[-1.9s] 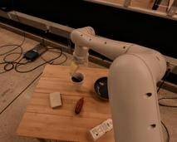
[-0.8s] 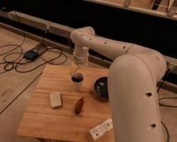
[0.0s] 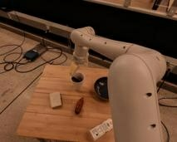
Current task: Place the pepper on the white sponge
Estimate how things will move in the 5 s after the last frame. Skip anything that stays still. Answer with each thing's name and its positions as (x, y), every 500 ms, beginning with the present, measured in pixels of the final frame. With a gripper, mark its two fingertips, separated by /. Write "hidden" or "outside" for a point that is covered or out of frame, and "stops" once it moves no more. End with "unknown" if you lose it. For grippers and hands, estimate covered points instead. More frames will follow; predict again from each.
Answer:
dark red pepper: (79, 106) (79, 106) (79, 106) (79, 106) (79, 106) (79, 106) (79, 106) (79, 106) (79, 106) (79, 105) (74, 103)
robot's right gripper: (72, 77)/(84, 67) (72, 77)/(84, 67) (75, 79)/(89, 69) (72, 87)/(88, 78) (69, 94)/(86, 87) (70, 101)/(87, 93) (70, 109)/(86, 100) (69, 110)/(85, 101) (71, 111)/(85, 103) (76, 107)/(81, 105) (75, 103)/(76, 103)

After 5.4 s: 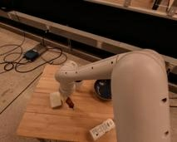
dark red pepper: (69, 101) (62, 98) (58, 97) (56, 97) (56, 98) (54, 99) (41, 106) (35, 109) stops
white sponge: (56, 100) (56, 100) (56, 100) (56, 100) (56, 100) (56, 99) (59, 96) (60, 94) stops
robot's right gripper: (68, 101)/(69, 101) (60, 98)/(60, 98) (54, 98)/(55, 97) (51, 99)/(53, 97) (47, 103)/(57, 95) (45, 104)/(58, 93) (46, 103)/(58, 93) (46, 102)/(59, 91) stops

